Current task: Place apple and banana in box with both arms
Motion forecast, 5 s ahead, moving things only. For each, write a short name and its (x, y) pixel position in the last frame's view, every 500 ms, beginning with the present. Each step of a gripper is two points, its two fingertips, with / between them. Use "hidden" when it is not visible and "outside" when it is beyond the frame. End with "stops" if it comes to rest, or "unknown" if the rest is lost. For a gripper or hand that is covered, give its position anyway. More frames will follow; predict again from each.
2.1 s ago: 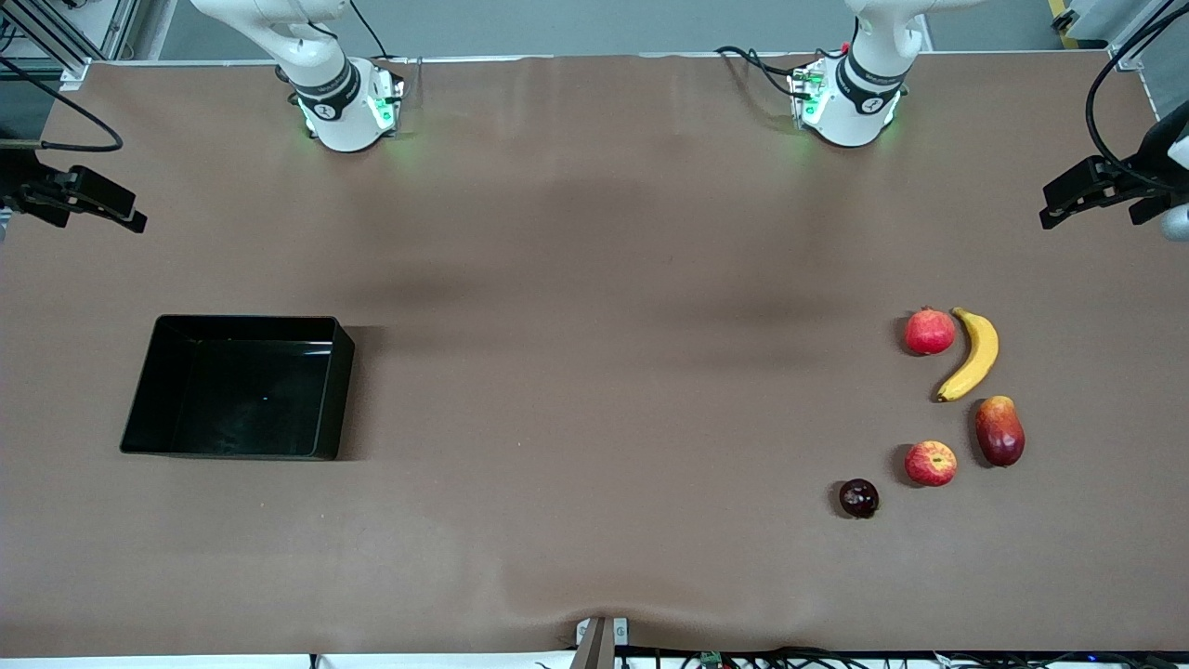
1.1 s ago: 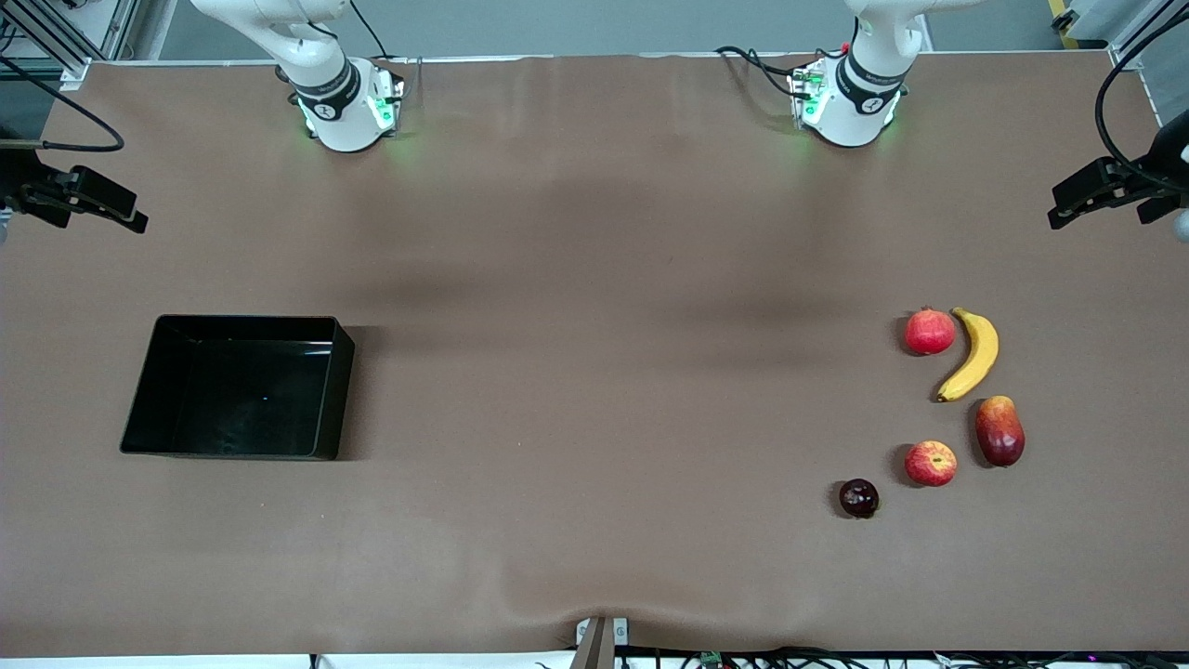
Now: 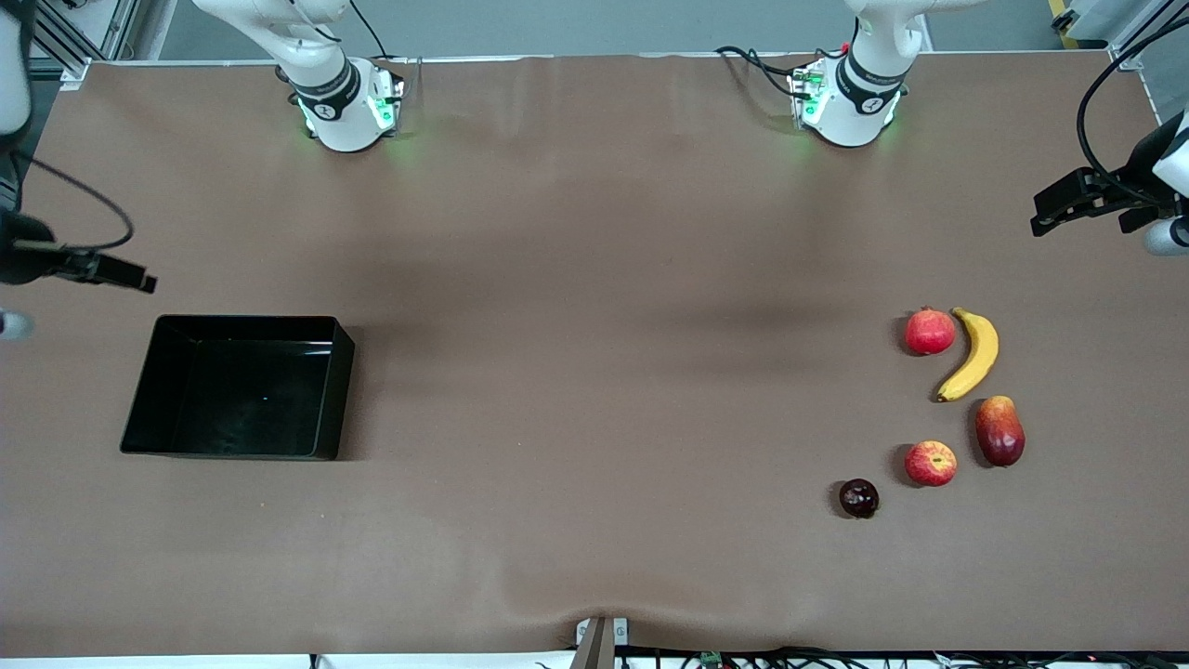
black box: (240, 387) (240, 387) (240, 387) (240, 387) (240, 387) (243, 387) (274, 390) (304, 393) (413, 381) (575, 358) (603, 354)
robot's left gripper: (1036, 230)/(1118, 226) (1039, 229)/(1121, 225) (1035, 232)/(1116, 228) (1030, 237)/(1110, 234) (1029, 239)/(1109, 235) (1023, 245)/(1102, 242) (1023, 246)/(1101, 243) (1018, 256)/(1096, 253) stops
robot's right gripper: (87, 276)/(151, 285) (60, 326)/(118, 334) (80, 369)/(136, 374) (113, 381)/(164, 383) (138, 388)/(182, 387) (163, 385)/(170, 385) (151, 395)/(152, 395) (168, 404)/(170, 404) (324, 397)/(325, 397) (490, 353)/(492, 353) (564, 332)/(565, 332)

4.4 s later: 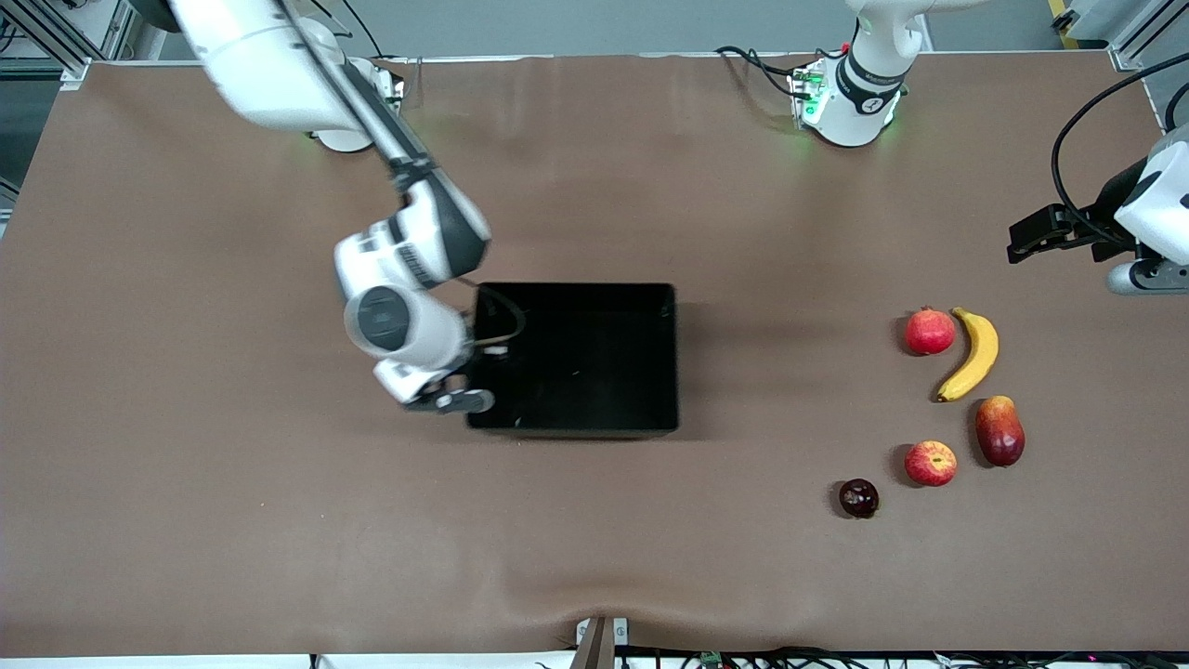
black box: (572, 359) (600, 355) (628, 351) (652, 347) stops
robot's left gripper: (1013, 257)/(1091, 255) (1012, 258)/(1090, 256) (1012, 259)/(1089, 257) (1013, 259)/(1091, 257) (1012, 260)/(1090, 258) (995, 281)/(1069, 280) (969, 355)/(1034, 354) (968, 381)/(1032, 379) (972, 381)/(1037, 379) (977, 375)/(1044, 372) (980, 372)/(1046, 369)
robot's right gripper: (477, 360)/(479, 360) (560, 333)/(561, 333) (565, 335)/(569, 335) (548, 340)/(588, 344) (466, 368)/(519, 374) (298, 366)/(355, 369) (145, 334)/(207, 327) (105, 278)/(172, 270) (73, 232)/(148, 231) (53, 225)/(127, 227) (48, 226)/(123, 228)

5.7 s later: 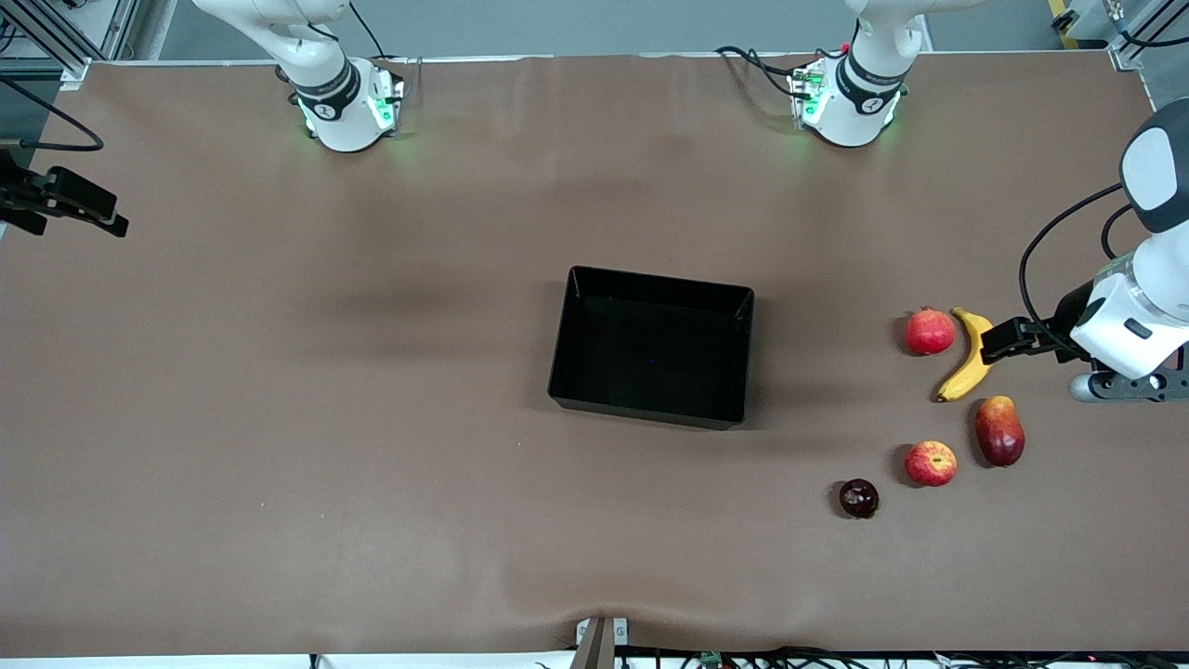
red-yellow apple: (931, 463) (931, 463) (931, 463) (931, 463) (931, 463) (931, 463) (931, 464) (928, 457) (925, 446) (734, 381) (702, 366)
robot's left gripper: (987, 358)/(1056, 356) (974, 371)/(1039, 368) (935, 419)/(994, 415) (921, 452)/(979, 450) (920, 470)/(975, 467) (912, 470)/(966, 467) (910, 468)/(954, 466) (920, 470)/(965, 468) (858, 435)/(907, 432) (706, 388)/(752, 380) (666, 369)/(709, 359)

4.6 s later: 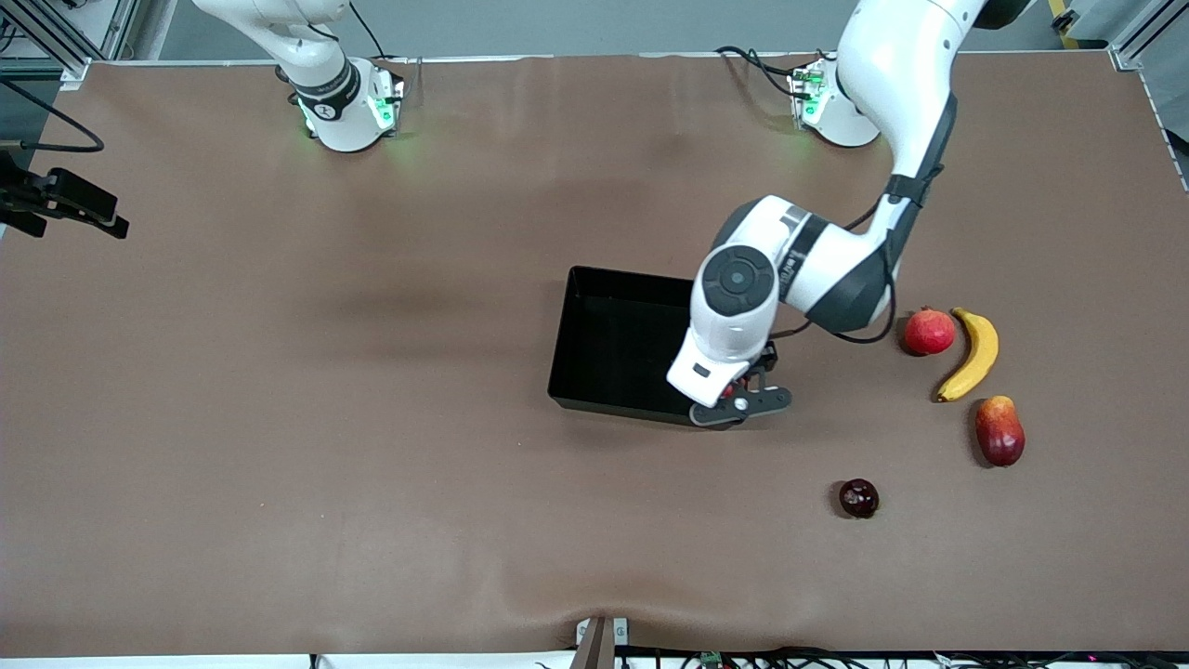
red-yellow apple: (734, 381) (695, 363) (679, 356) (685, 357) stops
robot's left gripper: (696, 384)/(742, 375) (660, 367)/(703, 356) (648, 363)/(689, 352) (661, 370)/(699, 356) (665, 370)/(702, 354) (667, 368)/(704, 352) (666, 371)/(711, 351) (675, 366)/(723, 342) (760, 376)/(817, 351) (913, 372)/(978, 360) (997, 371)/(1057, 375)
robot's right gripper: (46, 230)/(122, 231) (56, 238)/(131, 240) (56, 242)/(131, 243) (56, 242)/(131, 243) (57, 242)/(132, 243) (59, 242)/(133, 243) (60, 243)/(134, 244) (61, 243)/(135, 244) (62, 243)/(136, 244) stops

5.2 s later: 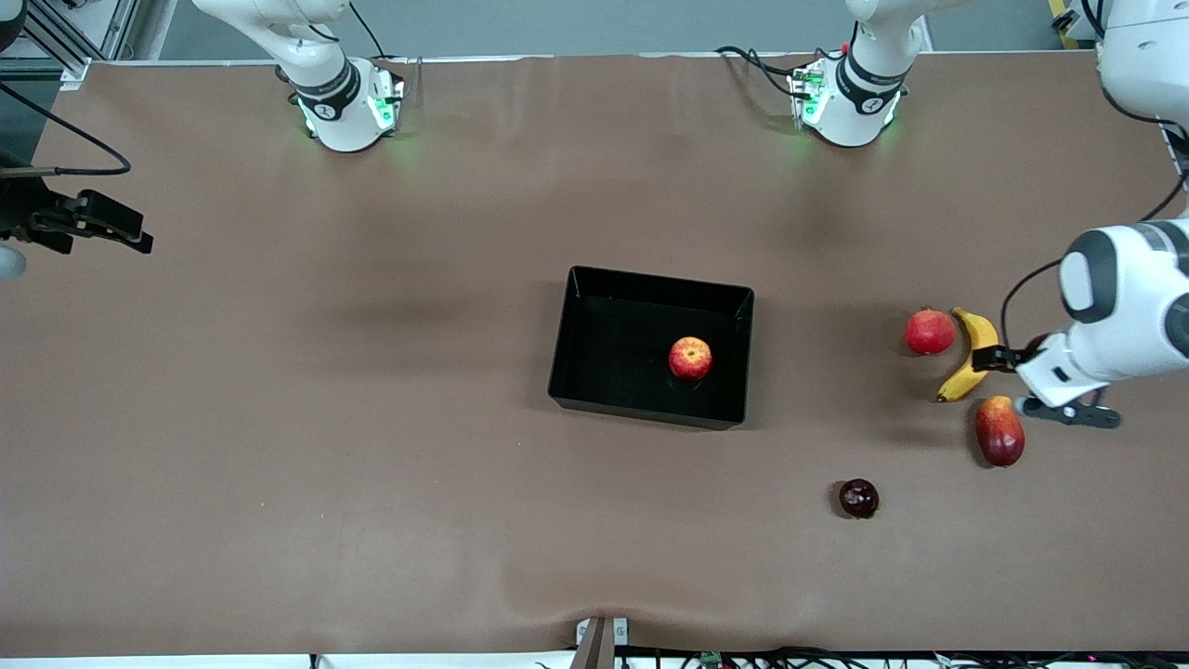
yellow banana: (973, 355) (973, 355) (973, 355) (975, 356) (988, 355) (1015, 350) (1004, 352) (937, 364) (840, 368) (736, 361) (674, 353)
robot's left gripper: (978, 366)/(1034, 375) (974, 355)/(1025, 370) (966, 357)/(1014, 372) (963, 358)/(1001, 370) (979, 361)/(1000, 368) (1010, 352)/(1031, 361) (1029, 357)/(1052, 370) (949, 367)/(973, 376) (833, 367)/(858, 369) (729, 363)/(753, 360) (670, 349)/(693, 342)

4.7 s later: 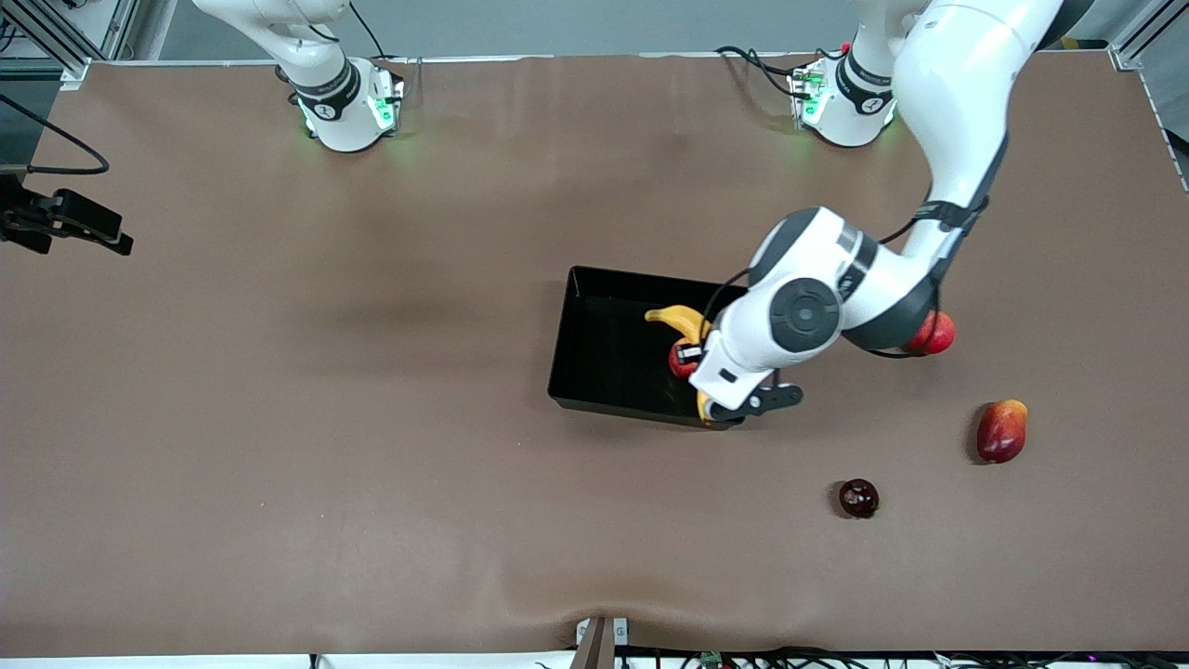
yellow banana: (697, 357) (654, 349) (640, 350) (631, 352) (623, 354) stops
robot's left gripper: (695, 355)/(718, 350) (657, 344)/(678, 336) (644, 344)/(665, 335) (636, 345)/(656, 337) (626, 349)/(645, 341) (621, 351)/(641, 344) (614, 366)/(653, 351) (666, 386)/(717, 362) (845, 363)/(904, 334) (950, 318)/(1020, 295) (996, 279)/(1075, 266)

